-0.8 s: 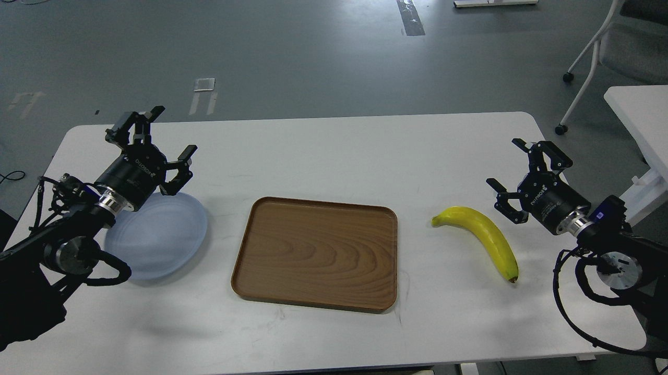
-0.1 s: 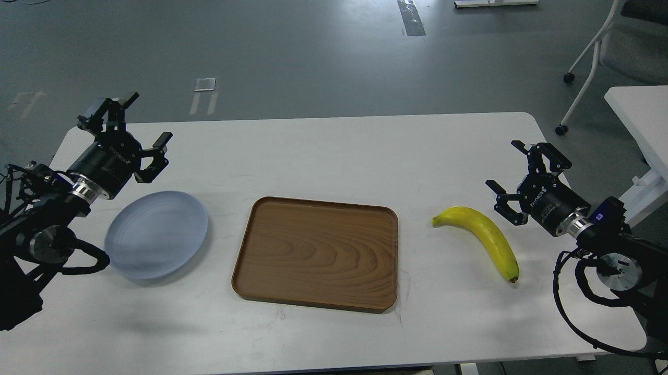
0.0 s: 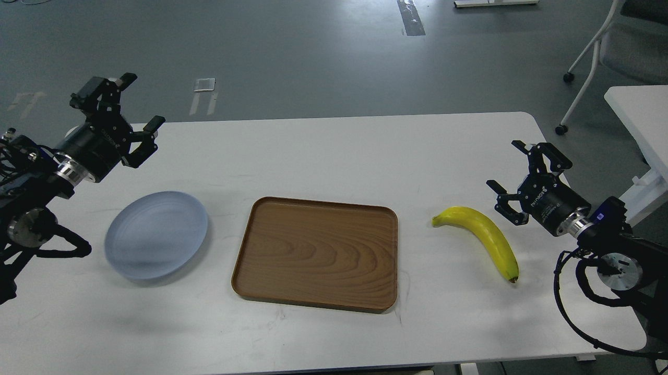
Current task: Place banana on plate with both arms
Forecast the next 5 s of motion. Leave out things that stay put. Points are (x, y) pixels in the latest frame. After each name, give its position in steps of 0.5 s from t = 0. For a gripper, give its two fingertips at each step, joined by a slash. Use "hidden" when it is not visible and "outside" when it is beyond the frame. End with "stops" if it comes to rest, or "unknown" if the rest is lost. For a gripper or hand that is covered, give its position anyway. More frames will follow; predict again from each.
light blue plate: (157, 235) (157, 235) (157, 235) (160, 232) (180, 212) (200, 193) (252, 201) (322, 234) (325, 240) stops
robot's left gripper: (128, 72)/(157, 112) (179, 162)/(151, 164) (118, 211)/(82, 207) (118, 232)/(89, 233) (113, 232)/(113, 232) (128, 193)/(128, 193) (240, 171)/(240, 171) (296, 204)/(296, 204) (307, 213)/(286, 205) (300, 166)/(272, 164) (175, 70)/(195, 112)

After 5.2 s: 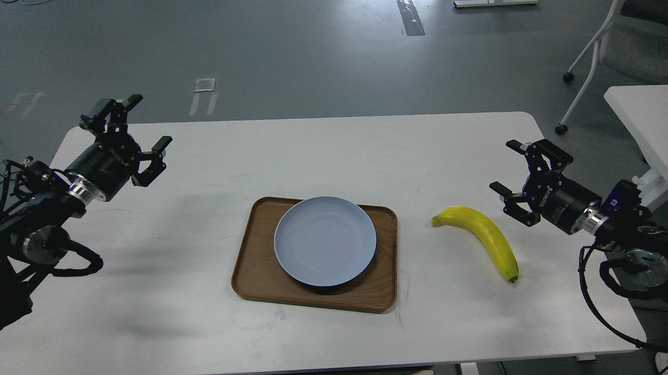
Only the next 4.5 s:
yellow banana: (483, 236) (483, 236) (483, 236) (483, 236) (452, 235) (392, 231) (332, 227) (332, 230) stops
robot's left gripper: (133, 95)/(164, 132) (129, 100)/(160, 136) (124, 92)/(158, 129) (125, 90)/(159, 127) (125, 90)/(158, 127) (123, 87)/(157, 124) (117, 85)/(152, 123) (111, 85)/(145, 123) (111, 86)/(146, 124) (144, 97)/(176, 133)
robot's right gripper: (513, 140)/(495, 179) (489, 162)/(515, 170) (471, 222)/(502, 213) (482, 247)/(494, 242) (488, 229)/(491, 228) (392, 183)/(395, 182) (335, 235)/(341, 232) (333, 238)/(357, 226) (344, 137)/(375, 144) (469, 71)/(453, 110)

